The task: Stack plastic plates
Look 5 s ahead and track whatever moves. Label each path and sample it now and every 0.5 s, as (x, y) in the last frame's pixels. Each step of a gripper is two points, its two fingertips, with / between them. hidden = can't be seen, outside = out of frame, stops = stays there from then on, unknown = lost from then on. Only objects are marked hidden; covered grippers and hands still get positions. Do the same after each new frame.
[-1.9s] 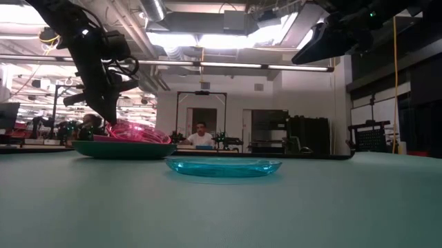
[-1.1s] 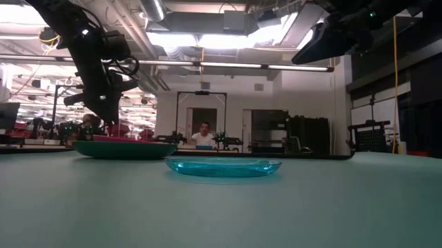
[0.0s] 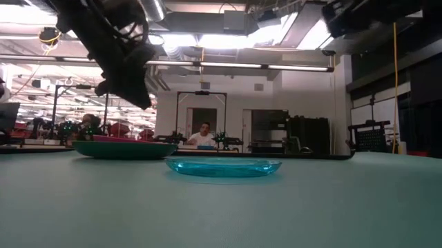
robot's left gripper: (146, 109)/(150, 107) (148, 98)/(151, 96) (152, 93)/(155, 91) (152, 93)/(155, 91) (152, 93)/(155, 91) (152, 93)/(155, 91) (152, 93)/(155, 91) (152, 93)/(155, 91) (152, 93)/(155, 91) (159, 87)/(162, 84) (177, 72)/(179, 68)
robot's right gripper: (355, 3)/(338, 11) outside outside outside outside outside outside outside outside outside (353, 135)/(353, 135)

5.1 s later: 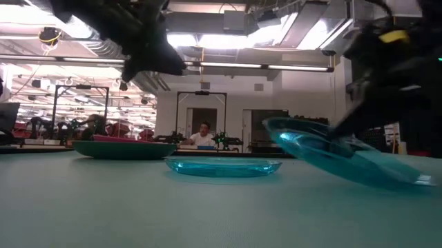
translucent blue plate: (223, 167) (210, 165) stops
translucent blue plate with tape strip: (349, 155) (264, 131) (260, 128) (256, 125) (253, 121) (250, 118) (247, 115) (244, 112) (241, 102) (237, 91) (233, 79)
robot's left gripper: (182, 73)/(185, 69) (216, 66)/(219, 60) (242, 46)/(246, 41) (225, 61)/(229, 59) (219, 71)/(223, 69) (217, 74)/(221, 72) (208, 86)/(212, 84) (208, 86)/(212, 84) (209, 86)/(209, 86) (211, 85)/(211, 85) (203, 68)/(203, 68)
robot's right gripper: (335, 129)/(335, 129) (283, 96)/(283, 96) (277, 91)/(277, 91) (277, 91)/(277, 91) (275, 87)/(275, 87) (273, 84)/(273, 84) (271, 80)/(271, 80) (271, 79)/(271, 79) (271, 79)/(271, 79) (269, 76)/(271, 79) (274, 47)/(274, 51)

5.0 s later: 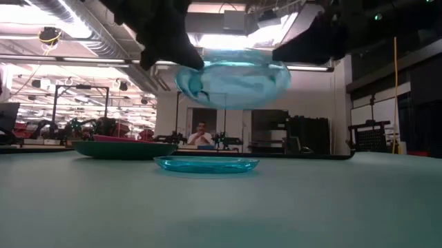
translucent blue plate with tape strip: (233, 79) (195, 96) (157, 113) (140, 131) (139, 137) (138, 139) (138, 140) hidden hidden hidden hidden
robot's left gripper: (203, 68)/(203, 68) (164, 65)/(164, 65) (134, 96)/(134, 96) (119, 121)/(120, 121) (115, 132)/(115, 132) (113, 133)/(117, 132) (115, 133)/(120, 132) (115, 133)/(120, 131) (142, 119)/(146, 116) (154, 111)/(158, 107) (151, 135)/(156, 130)
robot's right gripper: (274, 47)/(274, 51) (285, 32)/(284, 36) (287, 40)/(286, 43) (288, 44)/(287, 47) stops

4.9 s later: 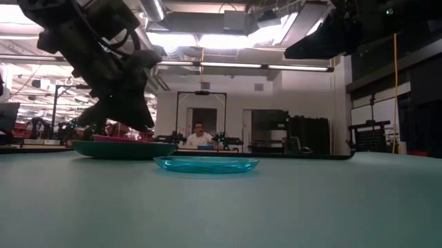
translucent blue plate: (207, 164) (207, 164) (209, 164) (210, 164) (210, 164) (210, 164) (210, 164) (211, 160) (211, 158) (217, 143) (203, 108)
robot's left gripper: (147, 131)/(152, 127) (159, 150)/(164, 145) (157, 165)/(162, 160) (162, 161)/(167, 156) (161, 162)/(167, 157) (160, 163)/(166, 157) (159, 163)/(165, 158) (162, 161)/(163, 160) (164, 159)/(164, 159) (173, 146)/(173, 146) (171, 114)/(171, 114)

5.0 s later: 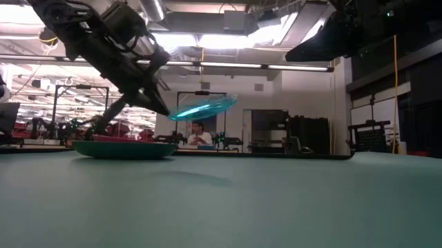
translucent blue plate: (203, 108) (163, 124) (150, 131) (142, 136) (142, 136) (142, 136) hidden hidden hidden hidden hidden
robot's left gripper: (171, 114)/(171, 114) (134, 118)/(134, 118) (116, 127)/(116, 127) (111, 130)/(111, 130) (111, 130)/(111, 130) (111, 130)/(111, 130) (109, 131)/(112, 130) (107, 131)/(114, 129) (108, 131)/(114, 129) (108, 131)/(114, 129) (112, 128)/(118, 126)
robot's right gripper: (289, 47)/(288, 50) (289, 46)/(288, 49) (296, 18)/(294, 20) outside outside (374, 4)/(373, 4) (371, 16)/(371, 16) (367, 33)/(366, 33) (369, 27)/(368, 27) (350, 48)/(350, 48) (350, 71)/(350, 71)

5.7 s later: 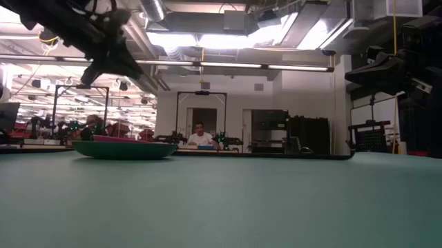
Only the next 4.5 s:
robot's left gripper: (140, 79)/(142, 75) (145, 29)/(145, 29) outside outside (99, 13)/(98, 13) (107, 38)/(107, 38) (110, 52)/(110, 52) (114, 58)/(114, 58) stops

